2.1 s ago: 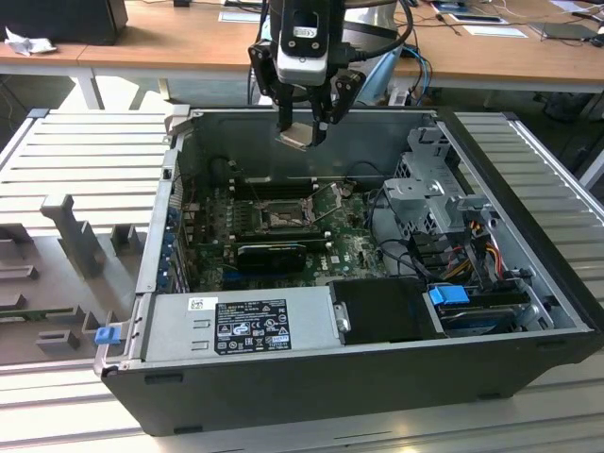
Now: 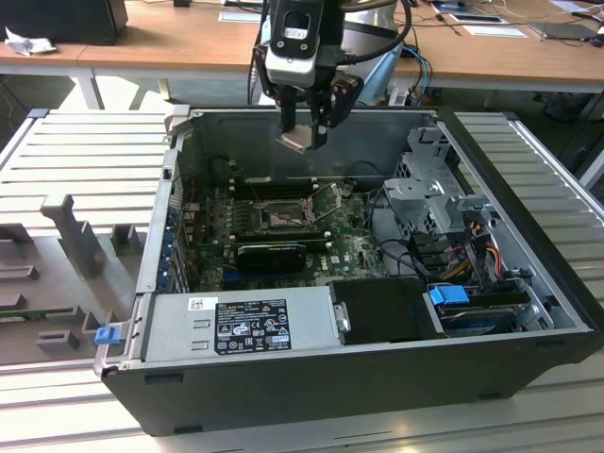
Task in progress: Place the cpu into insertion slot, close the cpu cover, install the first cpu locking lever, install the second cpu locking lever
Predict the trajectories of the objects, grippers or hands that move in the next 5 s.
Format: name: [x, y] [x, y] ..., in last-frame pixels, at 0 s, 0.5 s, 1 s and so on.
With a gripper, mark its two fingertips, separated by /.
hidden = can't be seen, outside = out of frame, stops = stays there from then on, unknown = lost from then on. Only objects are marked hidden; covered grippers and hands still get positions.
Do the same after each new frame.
square silver cpu: [299, 138] [299, 139] [299, 140] [300, 140] [300, 142] [300, 143] [301, 144] [302, 145] [303, 146] [304, 149] [305, 151]
gripper: [316, 147]/[291, 133] [316, 149]/[291, 134] [316, 150]/[291, 135] [316, 152]/[293, 136] [315, 153]/[294, 137] [315, 154]/[295, 137] [315, 155]/[296, 138] [314, 156]/[297, 139] [313, 158]/[299, 140] [312, 160]/[301, 141] [311, 162]/[302, 143]

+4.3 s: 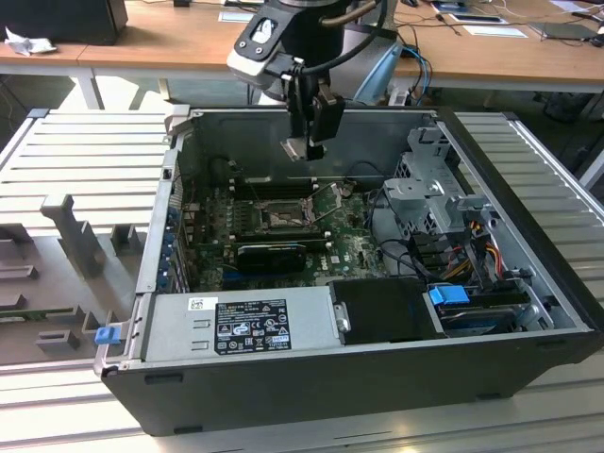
square silver cpu: [303, 147] [304, 150] [305, 152] [306, 153] [305, 156] [305, 159] [304, 162] [304, 164] [304, 168] [304, 171] [303, 174]
gripper: [313, 159]/[300, 140] [312, 161]/[302, 142] [310, 164]/[303, 144] [309, 165]/[305, 145] [308, 168]/[305, 148] [308, 172]/[305, 151] [308, 174]/[304, 154] [307, 177]/[304, 157] [306, 180]/[305, 160] [305, 183]/[304, 163] [304, 186]/[304, 165]

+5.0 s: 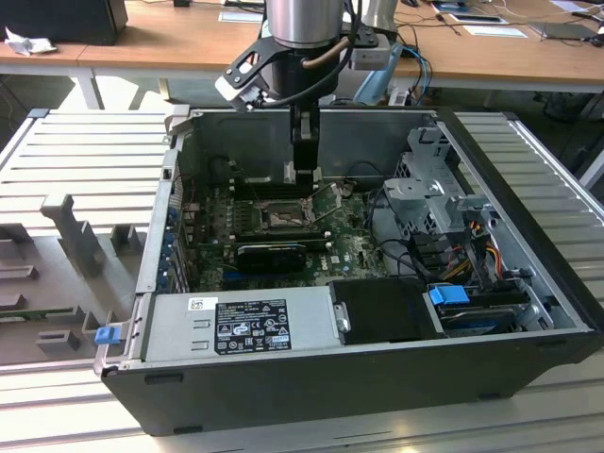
square silver cpu: [303, 174] [303, 175] [302, 178] [301, 181] [301, 183] [300, 186] [300, 189] [300, 190] [300, 193] [298, 197] [297, 201]
gripper: [304, 186]/[304, 165] [304, 187]/[304, 166] [304, 190]/[303, 170] [304, 191]/[303, 171] [303, 196]/[303, 176] [304, 200]/[301, 180] [304, 202]/[300, 181] [304, 203]/[300, 182] [304, 205]/[300, 185] [302, 209]/[298, 189] [300, 214]/[296, 193]

